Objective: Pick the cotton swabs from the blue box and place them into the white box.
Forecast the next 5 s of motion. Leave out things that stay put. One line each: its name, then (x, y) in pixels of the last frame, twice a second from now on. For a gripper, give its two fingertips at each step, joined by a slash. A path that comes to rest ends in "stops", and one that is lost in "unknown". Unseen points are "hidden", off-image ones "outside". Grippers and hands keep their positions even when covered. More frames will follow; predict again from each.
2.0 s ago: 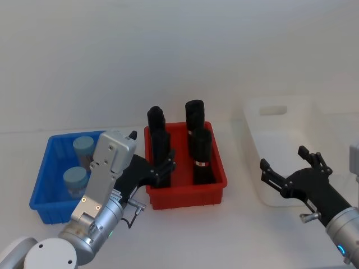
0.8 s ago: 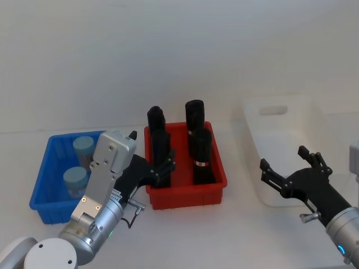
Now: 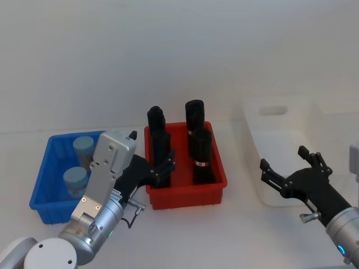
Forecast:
cotton swab jar with blue lid: (77, 183) (77, 183) (77, 183) (77, 183) (77, 183) (77, 183) (77, 183) (79, 177) (80, 171) (85, 163) (104, 146)
robot's left gripper: (134, 136)/(171, 153) (131, 136)/(168, 153) (113, 137)/(149, 151) (83, 147)/(118, 155) (64, 160)/(98, 164) (60, 166)/(93, 170) (61, 171)/(93, 173) (64, 175)/(92, 176) (66, 173)/(87, 174) (70, 152)/(92, 155) (89, 130)/(111, 137)

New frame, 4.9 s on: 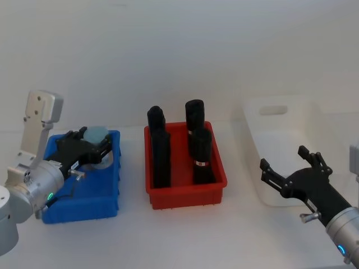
cotton swab jar with blue lid: (99, 148) (124, 140) (150, 143) (168, 145) (173, 146) (174, 147) (175, 147) (175, 147) (174, 147) (170, 146) (175, 143)
robot's left gripper: (85, 134)/(107, 140) (112, 123)/(133, 131) (144, 123)/(163, 134) (159, 125)/(178, 137) (163, 126)/(182, 138) (165, 126)/(183, 139) (165, 126)/(183, 139) (165, 126)/(184, 139) (165, 126)/(183, 139) (162, 124)/(187, 141) (160, 123)/(188, 142)
robot's right gripper: (263, 162)/(299, 149) (263, 162)/(299, 149) (263, 162)/(299, 149) (259, 164)/(295, 150) (227, 176)/(260, 156) (195, 180)/(226, 156) (179, 173)/(209, 147) (166, 167)/(195, 142) (161, 161)/(180, 145) (156, 160)/(174, 145) (159, 157)/(178, 142)

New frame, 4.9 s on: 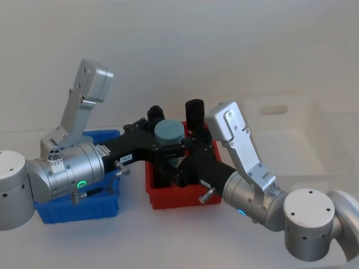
cotton swab jar with blue lid: (171, 145) (190, 138) (233, 129) (290, 128) (314, 136) (312, 161) (310, 181) stops
robot's left gripper: (160, 123)/(188, 142) (160, 123)/(188, 142) (160, 123)/(188, 142) (160, 123)/(188, 142) (160, 123)/(188, 142) (160, 123)/(188, 142) (160, 123)/(188, 142) (160, 123)/(188, 142) (159, 125)/(187, 144) (150, 129)/(182, 148) (142, 133)/(176, 151)
robot's right gripper: (157, 158)/(176, 143) (175, 151)/(195, 137) (216, 138)/(238, 127) (273, 134)/(296, 128) (299, 142)/(321, 139) (296, 143)/(326, 139) (296, 139)/(331, 135) (301, 131)/(338, 127) (301, 131)/(337, 127) (283, 145)/(319, 136) (265, 160)/(301, 148)

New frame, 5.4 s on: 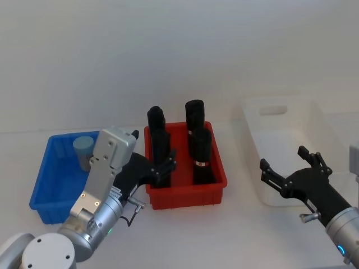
black folded umbrella: (203, 156) (203, 156) (203, 156) (203, 156) (203, 156) (203, 156) (203, 156) (203, 156) (200, 156) (198, 156) (209, 140)
robot's right gripper: (263, 163)/(299, 149) (263, 162)/(299, 149) (263, 162)/(299, 149) (261, 164)/(297, 150) (248, 165)/(281, 151) (228, 159)/(258, 144) (210, 156)/(236, 139) (196, 154)/(221, 136) (189, 153)/(210, 137) (186, 150)/(198, 141) (192, 135)/(202, 128)

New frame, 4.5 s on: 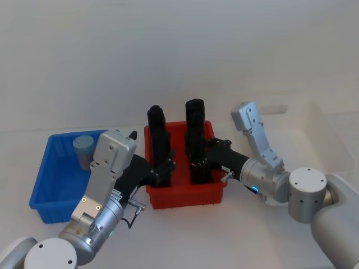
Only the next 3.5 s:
black folded umbrella: (198, 156) (209, 140) (220, 124) (258, 106) (268, 119) (270, 139) (273, 160) (280, 160)
robot's right gripper: (186, 150)/(198, 141) (192, 135)/(202, 128) (212, 112)/(222, 106) (247, 92)/(260, 87) (281, 90)/(294, 86) (282, 103)/(297, 98) (273, 110)/(303, 100) (271, 111)/(306, 99)

